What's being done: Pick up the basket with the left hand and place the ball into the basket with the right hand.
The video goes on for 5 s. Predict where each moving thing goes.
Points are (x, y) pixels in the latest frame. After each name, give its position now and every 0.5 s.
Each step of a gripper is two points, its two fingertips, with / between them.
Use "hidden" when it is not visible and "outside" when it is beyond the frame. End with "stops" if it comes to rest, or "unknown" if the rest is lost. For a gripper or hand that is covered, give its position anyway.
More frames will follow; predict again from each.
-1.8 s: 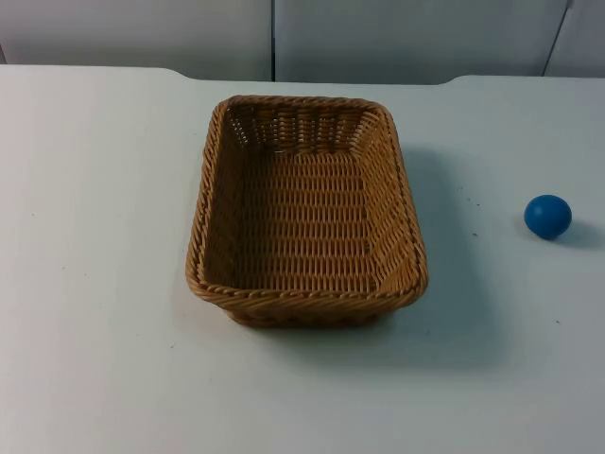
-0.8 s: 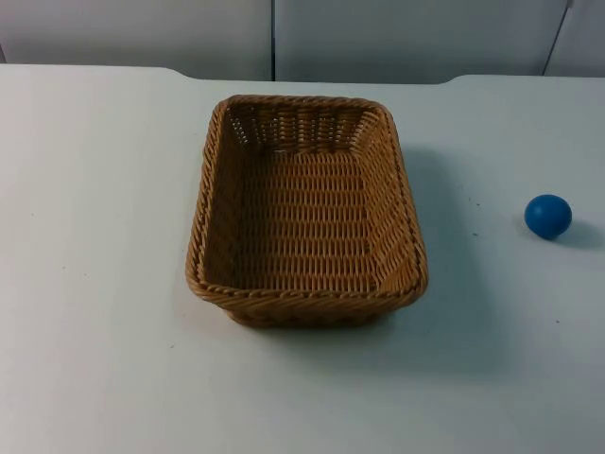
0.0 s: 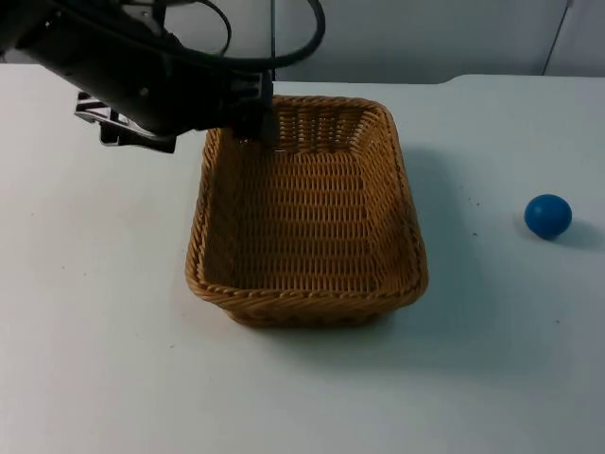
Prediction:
brown wicker basket: (306, 212) (306, 212) (306, 212) (307, 215) (309, 219) (310, 210) (304, 141) (287, 82) (284, 73) stops
left gripper: (173, 149)/(274, 143) (186, 199)/(278, 189) (193, 209)/(271, 201) (208, 211)/(257, 207) (223, 209)/(242, 208) (223, 199)/(243, 197) (211, 128)/(231, 126) (181, 75)/(204, 73) (177, 68)/(199, 65) stops

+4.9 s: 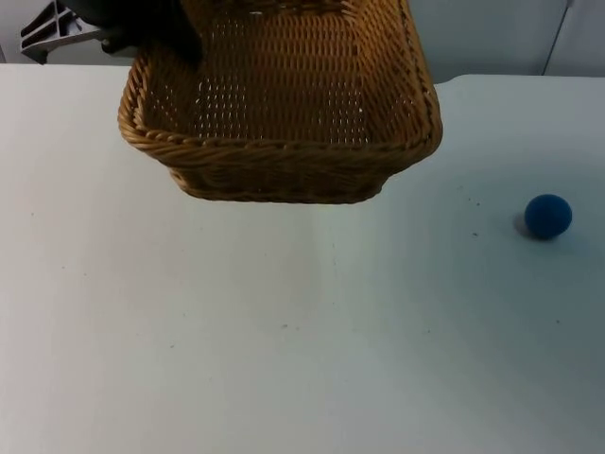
brown wicker basket: (281, 72) (279, 73) (277, 74) (276, 81) (274, 80) (273, 81) (272, 82) stops
blue ball: (547, 217) (547, 217) (547, 217) (547, 217) (547, 217) (547, 217) (547, 217) (547, 217) (548, 218) (557, 196) (580, 139)
right gripper: outside outside outside outside (559, 136)/(603, 138) (514, 193)/(603, 196) (500, 206)/(597, 209) (514, 215)/(581, 216) (514, 227)/(576, 229) (521, 213)/(580, 215) (545, 156)/(592, 158)

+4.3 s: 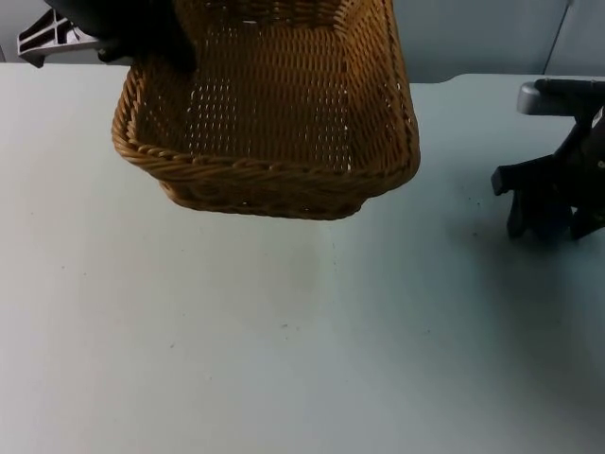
blue ball: (548, 219) (571, 161) (594, 104) (603, 52) (599, 20) hidden hidden hidden (327, 139) (292, 153) (290, 162)
right gripper: (511, 236)/(575, 237) (535, 179)/(587, 181) (559, 122)/(600, 124) (573, 70)/(603, 70) (564, 41)/(603, 37) outside outside outside (236, 117)/(330, 78) (235, 116)/(328, 76) (266, 86)/(359, 45)

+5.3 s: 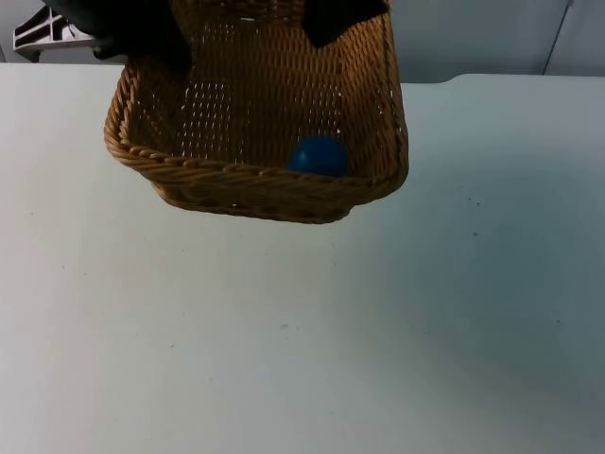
brown wicker basket: (264, 86) (264, 88) (264, 90) (264, 92) (263, 94) (263, 96) (286, 173) (304, 185) (309, 189) (306, 203) (304, 206)
blue ball: (318, 164) (322, 166) (327, 169) (332, 172) (330, 174) (329, 176) (347, 239) (363, 246) (357, 247) (299, 261) (252, 263)
left gripper: (165, 72)/(187, 69) (166, 74)/(188, 71) (167, 76)/(188, 73) (167, 78)/(189, 76) (168, 78)/(190, 77) (168, 79)/(190, 78) (197, 158)/(217, 156) (217, 179)/(236, 175) (222, 186)/(241, 180) (206, 204)/(261, 180) (192, 217)/(274, 184)

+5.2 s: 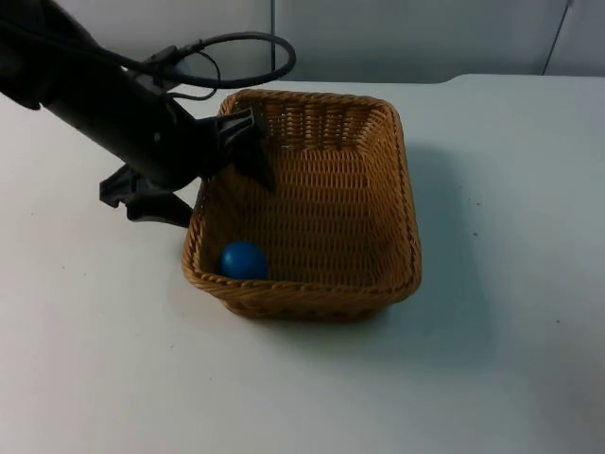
left gripper: (191, 222)/(273, 190) (146, 124)/(240, 109) outside outside outside outside outside outside outside outside outside

